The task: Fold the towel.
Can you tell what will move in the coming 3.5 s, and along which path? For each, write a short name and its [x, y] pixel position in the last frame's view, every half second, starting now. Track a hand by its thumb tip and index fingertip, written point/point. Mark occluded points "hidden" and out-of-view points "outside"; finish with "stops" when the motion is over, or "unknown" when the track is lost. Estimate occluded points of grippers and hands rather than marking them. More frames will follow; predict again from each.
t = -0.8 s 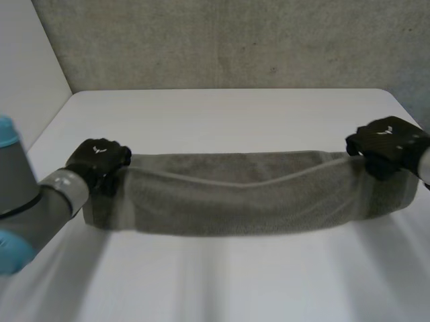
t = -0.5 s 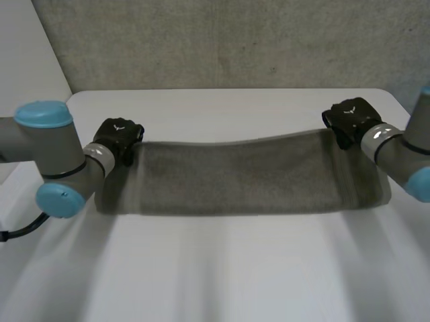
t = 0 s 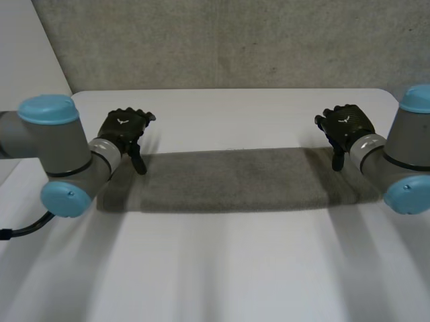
gray towel: [241, 180] [241, 180] [241, 183] [242, 186] [249, 189] [243, 191] [224, 191] [228, 193]
left black robot hand: [142, 172]/[154, 119] [147, 193]/[150, 131] [148, 195]/[150, 132] [148, 197]/[151, 134] [160, 203]/[166, 139] [165, 179]/[169, 108] [172, 163]/[172, 92] [206, 221]/[212, 163]
right black robot hand: [337, 168]/[317, 121] [356, 215]/[337, 180] [295, 204]/[279, 178] [234, 194]/[221, 177] [264, 193]/[252, 177] [273, 202]/[253, 178] [224, 209]/[196, 170] [259, 208]/[241, 154]

